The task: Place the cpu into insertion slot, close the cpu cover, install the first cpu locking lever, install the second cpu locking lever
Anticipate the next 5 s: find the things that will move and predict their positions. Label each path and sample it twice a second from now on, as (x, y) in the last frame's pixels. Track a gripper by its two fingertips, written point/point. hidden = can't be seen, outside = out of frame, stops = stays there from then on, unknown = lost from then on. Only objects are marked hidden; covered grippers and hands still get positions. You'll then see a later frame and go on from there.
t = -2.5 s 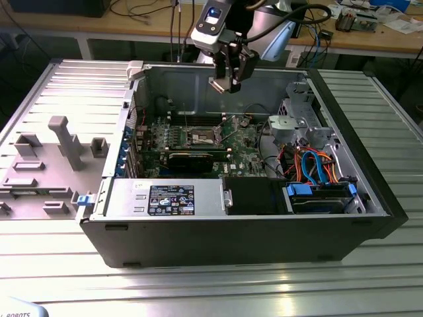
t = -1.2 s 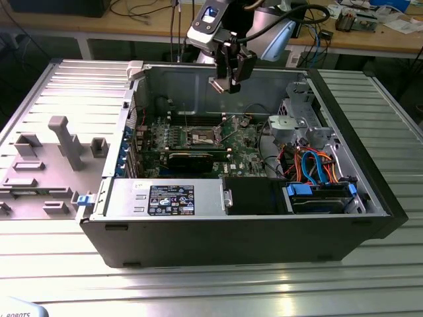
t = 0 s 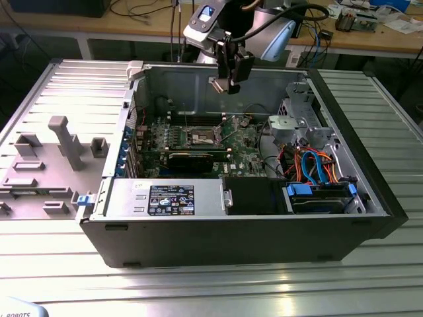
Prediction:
gripper: (231, 93)/(223, 81) (231, 94)/(224, 81) (231, 94)/(224, 82) (231, 94)/(225, 82) (231, 94)/(225, 82) (231, 95)/(225, 82) (230, 95)/(225, 83) (228, 96)/(224, 83) (227, 96)/(223, 83) (226, 96)/(222, 83) (223, 97)/(220, 84)

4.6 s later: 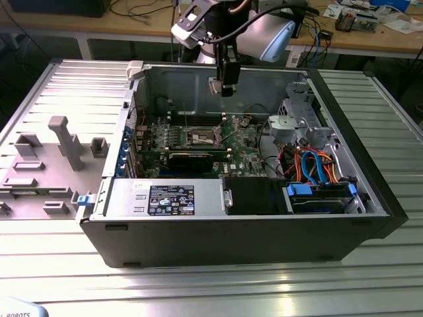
silver CPU chip: (223, 87) (222, 89) (221, 92) (220, 94) (220, 94) (220, 96) (218, 100) (216, 103) stops
gripper: (225, 96)/(222, 83) (222, 98)/(220, 85) (221, 103)/(221, 90) (220, 104)/(221, 91) (220, 104)/(221, 91) (220, 104)/(221, 91) (219, 109)/(219, 96) (217, 112)/(216, 99) stops

